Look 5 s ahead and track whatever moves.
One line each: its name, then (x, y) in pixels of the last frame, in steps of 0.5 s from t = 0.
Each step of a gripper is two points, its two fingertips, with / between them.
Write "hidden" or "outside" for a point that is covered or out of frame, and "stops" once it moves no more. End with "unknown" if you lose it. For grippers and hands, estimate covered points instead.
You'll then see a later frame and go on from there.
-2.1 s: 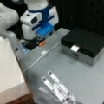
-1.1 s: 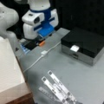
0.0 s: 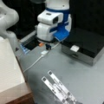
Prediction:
gripper: (49, 49)/(60, 44) (47, 43)/(55, 42) (36, 37)/(42, 41) (29, 38)/(34, 42) (21, 45)/(25, 49) (12, 49)/(18, 52) (4, 50)/(11, 52) (0, 47)/(6, 51) outside/(4, 51) (2, 49)/(5, 51) (5, 50)/(6, 50)

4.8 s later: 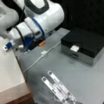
white spiral notebook: (1, 66) (4, 65) (15, 60) (29, 54) (37, 57) (44, 61) (51, 66) (53, 71) (55, 75) (53, 79) (53, 81)
gripper: (4, 50)/(5, 50) (7, 49)/(7, 49) (18, 44)/(18, 44) (31, 38)/(30, 39) (42, 39)/(42, 39) (47, 44)/(47, 44) (51, 52)/(51, 52) (55, 57)/(55, 57) (55, 61)/(55, 61) (53, 65)/(53, 65) (53, 66)/(52, 66)

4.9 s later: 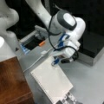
white spiral notebook: (52, 80) (56, 88) (60, 96) stops
gripper: (53, 66)/(52, 66) (55, 66)/(51, 66) (57, 65)/(50, 66) (56, 59)/(51, 60) (49, 52)/(48, 53) (47, 47)/(50, 47) (44, 45)/(51, 43) (43, 42)/(52, 39) (41, 42)/(49, 36) (37, 41)/(46, 34) (31, 39)/(40, 32)

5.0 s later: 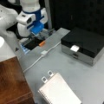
gripper: (31, 39)/(40, 32) (27, 37)/(37, 30) (29, 38)/(38, 32) (33, 39)/(36, 37) (35, 40)/(35, 40) (37, 44)/(37, 44) (38, 45)/(38, 45) (40, 46)/(40, 46) (41, 48)/(41, 48) (42, 50)/(42, 50) (42, 52)/(42, 51)

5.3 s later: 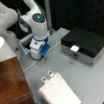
gripper: (42, 52)/(42, 52) (42, 54)/(42, 54) (43, 55)/(43, 55) (44, 55)/(44, 55) (42, 53)/(42, 53) (41, 49)/(41, 49) (39, 45)/(39, 45) (38, 43)/(38, 43) (36, 44)/(40, 40) (34, 44)/(42, 37) (36, 44)/(45, 36)

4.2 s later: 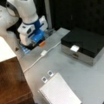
gripper: (35, 44)/(41, 38) (34, 44)/(43, 36) (39, 44)/(48, 36) (49, 45)/(59, 36) (55, 45)/(65, 35) (59, 50)/(68, 40) (64, 54)/(71, 43) (67, 57)/(73, 45) (69, 57)/(75, 45) (71, 58)/(76, 46) (72, 57)/(77, 45)

